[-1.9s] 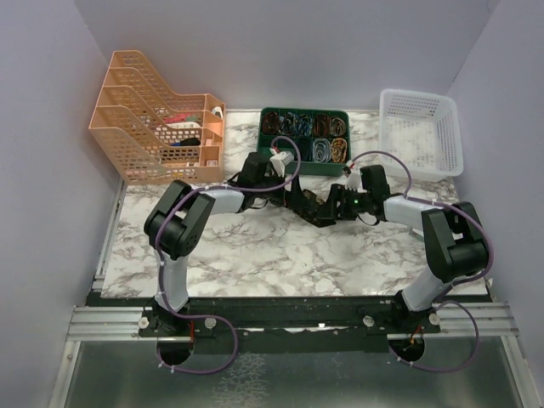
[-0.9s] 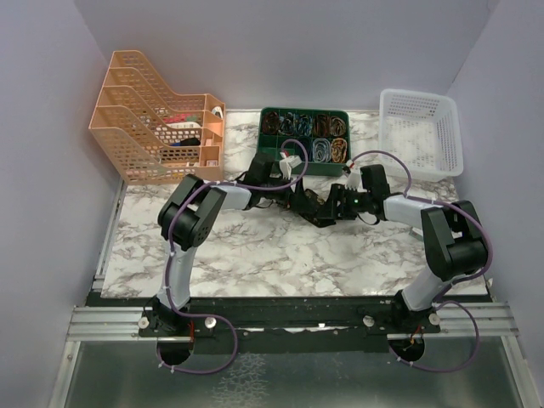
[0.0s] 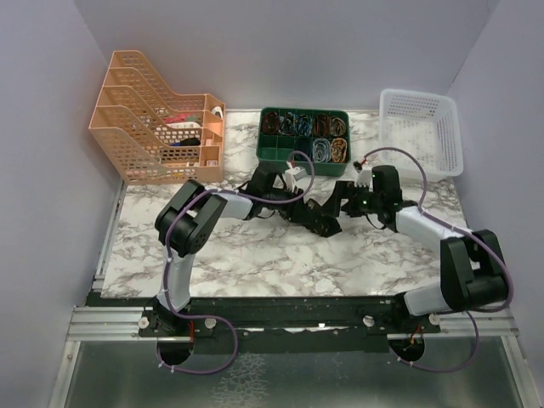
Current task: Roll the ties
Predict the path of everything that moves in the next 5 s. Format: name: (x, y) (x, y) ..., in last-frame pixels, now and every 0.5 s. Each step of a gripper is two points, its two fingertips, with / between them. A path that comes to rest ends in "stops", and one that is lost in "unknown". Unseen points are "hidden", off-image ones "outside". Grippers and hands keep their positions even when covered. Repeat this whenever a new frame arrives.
dark gold-patterned tie: (318, 218) (312, 224) (315, 224) (315, 223) (314, 223) (313, 223) (311, 226) (308, 227) (304, 226) (300, 224) (299, 223)
robot's left gripper: (309, 218)/(313, 221) (306, 222)/(309, 226) (303, 220)/(308, 225) (303, 219)/(308, 224) (302, 219)/(307, 225) (301, 220)/(305, 225) (300, 222)/(304, 227) (301, 220)/(308, 228) (287, 209)/(305, 221) (280, 203)/(300, 211) (274, 195)/(295, 203)
robot's right gripper: (321, 209)/(341, 208) (315, 222)/(328, 209) (309, 222)/(317, 209) (309, 227)/(311, 216) (307, 225)/(308, 217) (306, 225)/(305, 221) (306, 227)/(305, 227) (309, 228)/(308, 227) (312, 235)/(303, 222) (319, 225)/(312, 214) (323, 214)/(317, 204)

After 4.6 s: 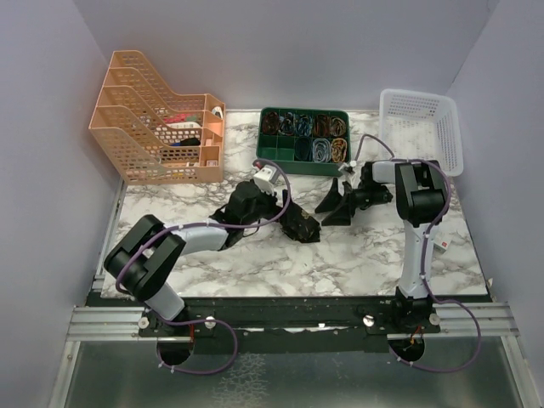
robot's left gripper: (279, 200)/(300, 208) (273, 193)/(294, 201) (255, 186)/(277, 197) (242, 224)/(263, 226) (259, 239)/(272, 235) (282, 235)/(282, 235) (290, 233)/(290, 233) (292, 231)/(292, 231) (285, 237)/(287, 236) (280, 232)/(287, 229) (272, 230)/(279, 226)
robot's right gripper: (321, 222)/(314, 211) (326, 209)/(319, 197) (333, 197)/(336, 183) (331, 191)/(347, 196) (304, 206)/(316, 207) (301, 214)/(311, 215) (299, 220)/(307, 221) (297, 222)/(303, 223) (296, 221)/(303, 222) stops

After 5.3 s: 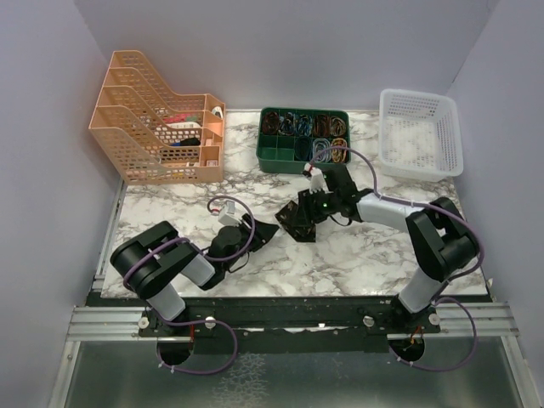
dark gold-patterned tie: (296, 222) (291, 228) (287, 235) (286, 236) (285, 237) (286, 235) (289, 232) (289, 231) (290, 232) stops
robot's left gripper: (271, 229)/(277, 226) (261, 231)/(265, 229) (256, 230)/(259, 228) (255, 232)/(259, 229) (250, 215)/(259, 210) (252, 219)/(262, 214) (261, 242)/(265, 241) (269, 244)/(273, 243) (271, 240)/(276, 239) stops
robot's right gripper: (293, 223)/(300, 220) (286, 231)/(296, 224) (283, 240)/(295, 228) (279, 244)/(294, 228) (276, 243)/(294, 223) (287, 213)/(309, 195) (279, 221)/(295, 204) (278, 231)/(289, 212) (280, 240)/(290, 222) (280, 246)/(295, 229) (277, 244)/(295, 227)

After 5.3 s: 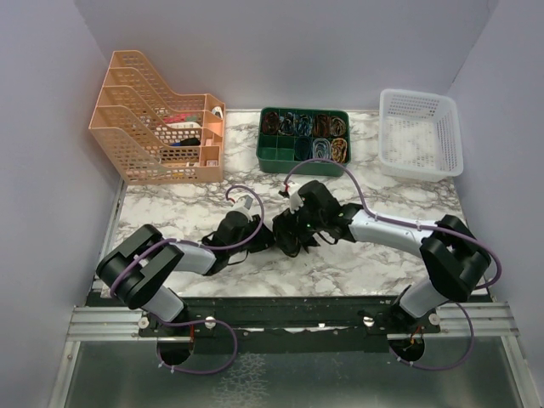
dark gold-patterned tie: (292, 236) (291, 237) (291, 237) (290, 239) (290, 241) (291, 241) (290, 241) (289, 242) (289, 242) (288, 238) (280, 193)
robot's left gripper: (274, 239)/(279, 238) (275, 239)/(279, 238) (274, 236)/(278, 235) (268, 233)/(272, 232) (264, 236)/(268, 235) (272, 237)/(274, 237) (273, 237)/(274, 237) (273, 235)/(275, 235) (267, 237)/(269, 236) (253, 229)/(256, 228) (233, 225)/(236, 224)
robot's right gripper: (276, 244)/(295, 228) (277, 242)/(297, 227) (278, 243)/(298, 228) (276, 245)/(298, 230) (273, 246)/(296, 231) (273, 246)/(296, 231) (274, 248)/(297, 234) (276, 246)/(296, 235) (277, 247)/(294, 238) (279, 242)/(290, 236) (266, 200)/(278, 195)

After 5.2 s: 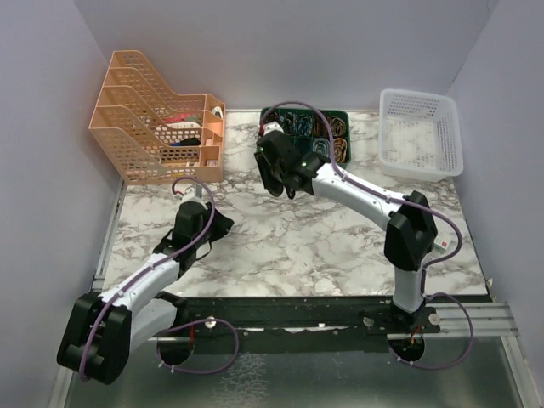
dark gold-patterned tie: (277, 178) (280, 143) (284, 145) stops
robot's right gripper: (267, 178)/(279, 173) (270, 137)/(282, 136) (265, 141)/(276, 142) (274, 145)/(285, 146) (279, 147)/(290, 147) (282, 144)/(293, 143) (282, 143)/(293, 142) (281, 148)/(292, 147) (281, 150)/(292, 149) (274, 145)/(297, 143) (274, 137)/(301, 133)

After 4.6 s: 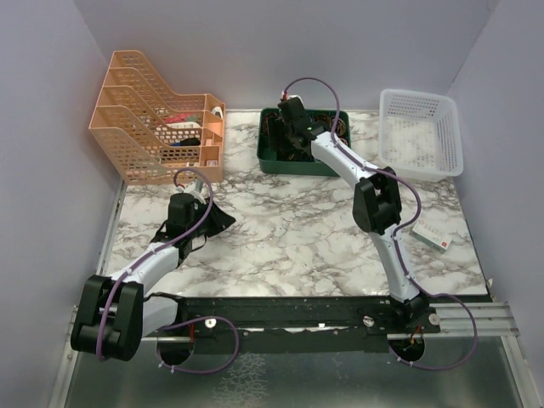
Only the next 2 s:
robot's left gripper: (232, 220)/(234, 219) (229, 220)/(237, 217) (207, 201)/(230, 194) (182, 183)/(211, 177) (168, 181)/(200, 177)
robot's right gripper: (274, 145)/(298, 142) (276, 130)/(304, 126) (327, 146)/(359, 145) (375, 152)/(407, 160) (361, 163)/(391, 165)

